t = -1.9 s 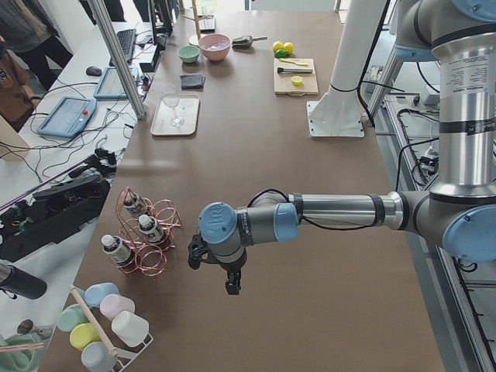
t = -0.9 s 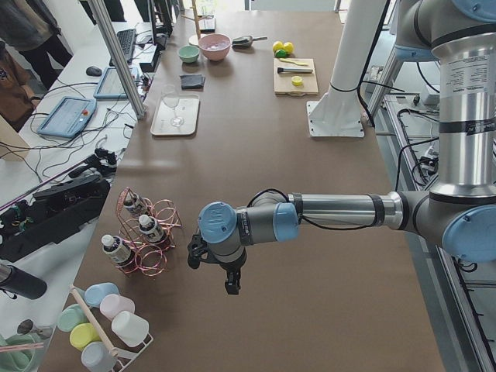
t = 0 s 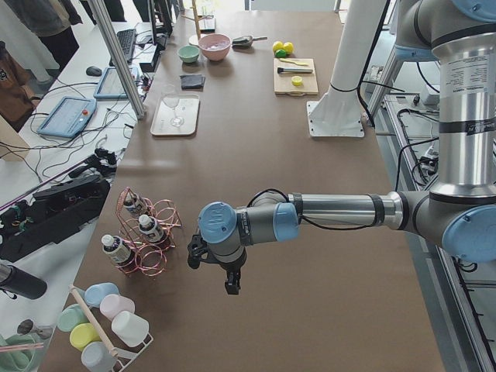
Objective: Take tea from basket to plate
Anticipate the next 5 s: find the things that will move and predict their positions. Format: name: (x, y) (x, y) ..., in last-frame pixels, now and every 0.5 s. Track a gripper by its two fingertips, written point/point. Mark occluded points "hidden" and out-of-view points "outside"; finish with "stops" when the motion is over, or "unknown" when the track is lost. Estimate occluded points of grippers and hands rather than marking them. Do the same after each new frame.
robot's left gripper: (237, 287)/(240, 258) (237, 288)/(241, 258) (237, 288)/(240, 258) (237, 288)/(240, 258) (237, 287)/(240, 258) (236, 285)/(239, 255) (220, 264)/(212, 236) (191, 230)/(169, 212) (162, 213)/(134, 202) (143, 205)/(114, 196) (137, 206)/(106, 199)
robot's right gripper: (253, 1)/outside (253, 1)/outside (253, 1)/outside (253, 1)/outside outside outside (242, 4)/(239, 2) (239, 16)/(230, 16) (236, 28)/(226, 30) (233, 29)/(219, 30) (230, 37)/(215, 35)

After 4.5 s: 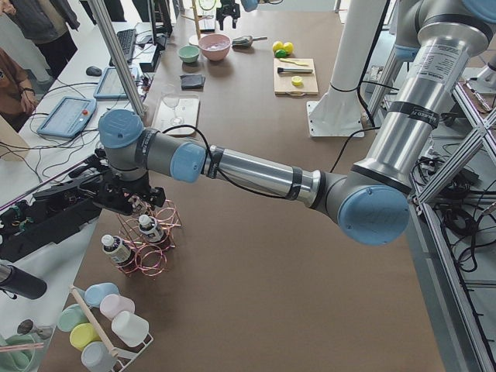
copper wire basket: (147, 235) (147, 235) (147, 235) (147, 235) (147, 235) (147, 235) (156, 213) (166, 187) (192, 164) (218, 141) (238, 122)
tea bottle with white cap: (136, 206) (136, 206) (136, 206) (136, 206) (136, 206) (136, 206) (145, 184) (156, 158) (181, 139) (205, 120) (224, 105)
tea bottle with white cap: (154, 232) (154, 232) (154, 232) (154, 232) (154, 232) (154, 232) (165, 209) (177, 182) (201, 159) (225, 136) (244, 118)
tea bottle with white cap: (119, 253) (119, 253) (119, 253) (119, 253) (119, 253) (119, 253) (130, 229) (142, 201) (170, 179) (199, 156) (222, 137)
robot's left gripper: (145, 206)/(115, 197) (137, 206)/(107, 198) (136, 207)/(106, 200) (137, 207)/(110, 201) (133, 208)/(116, 205) (127, 207)/(120, 206) (124, 192)/(116, 190) (147, 144)/(139, 142) (170, 114)/(163, 112) (200, 95)/(194, 93) (224, 82)/(218, 81)
robot's right gripper: (233, 30)/(219, 30) (230, 36)/(215, 34) (235, 42)/(219, 40) (241, 39)/(225, 38) (244, 41)/(227, 41) (249, 45)/(231, 46) (252, 47)/(234, 48) stops

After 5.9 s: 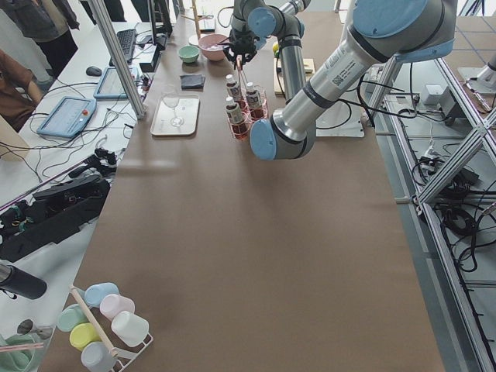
tea bottle with white cap: (236, 118) (238, 113) (240, 109) (241, 110) (242, 110) (243, 111) (243, 112) (242, 111) stops
robot's right gripper: (252, 48)/(234, 48) (250, 48)/(233, 48) (248, 48)/(231, 49) (249, 53)/(232, 54) (248, 58)/(231, 58) (245, 64)/(228, 61) (244, 71)/(227, 67) (243, 74)/(226, 70) (243, 77)/(227, 74) (239, 78)/(228, 76) (237, 76)/(230, 75)

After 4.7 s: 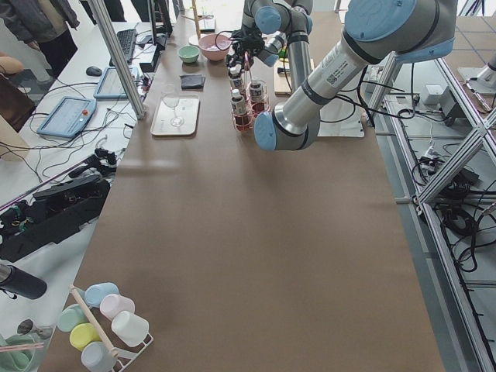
copper wire basket: (250, 102) (250, 101) (249, 99) (249, 98) (249, 96) (249, 94) (249, 93) (242, 99) (236, 107) (213, 132) (171, 175)
tea bottle with white cap: (236, 84) (238, 82) (237, 74) (235, 67) (215, 66) (195, 66) (177, 66) (179, 76) (181, 83) (183, 86) (185, 89)
tea bottle with white cap: (257, 98) (257, 97) (256, 96) (256, 95) (256, 93) (257, 92) (257, 91) (250, 95) (244, 103) (221, 129) (178, 172)
tea bottle with white cap: (239, 109) (240, 108) (239, 107) (238, 106) (238, 105) (239, 104) (239, 103) (231, 109) (224, 118) (198, 145) (150, 191)
robot's left gripper: (247, 64)/(243, 64) (248, 64)/(243, 64) (248, 64)/(243, 63) (248, 64)/(243, 64) (248, 64)/(243, 64) (248, 62)/(243, 62) (249, 60)/(244, 60) (244, 62)/(239, 61) (232, 73)/(227, 72) (206, 101)/(200, 100) (149, 144)/(142, 144)
robot's right gripper: (238, 77)/(229, 75) (237, 75)/(231, 75) (235, 64)/(229, 63) (227, 46)/(221, 45) (200, 26)/(194, 24) (173, 31)/(168, 28) (171, 52)/(167, 49) (174, 67)/(171, 63) (177, 71)/(173, 67) (180, 74)/(176, 70) (181, 75)/(178, 72)

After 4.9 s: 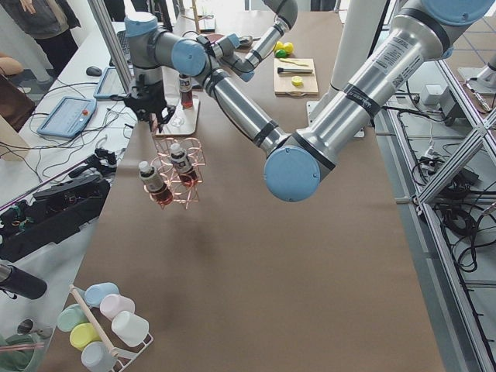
copper wire basket: (176, 168) (159, 192) (142, 217) (133, 229) (131, 232) stops
tea bottle with white cap: (183, 165) (166, 189) (150, 213) (143, 225) (143, 228) stops
tea bottle with white cap: (156, 184) (136, 209) (117, 233) (108, 246) (107, 250) stops
robot's left gripper: (166, 128)/(159, 128) (122, 181)/(115, 180) (114, 200)/(106, 199) (113, 201)/(105, 200) (123, 202)/(94, 195) (169, 201)/(143, 188) (224, 225)/(207, 204) (242, 258)/(237, 231) (251, 277)/(249, 248) stops
robot's right gripper: (181, 75)/(178, 72) (182, 75)/(178, 70) (185, 72)/(176, 61) (185, 57)/(173, 48) (193, 51)/(180, 44) (207, 46)/(194, 40) (228, 30)/(219, 27) (249, 14)/(245, 11) (261, 11)/(261, 6) (264, 6)/(267, 0) (261, 2)/outside

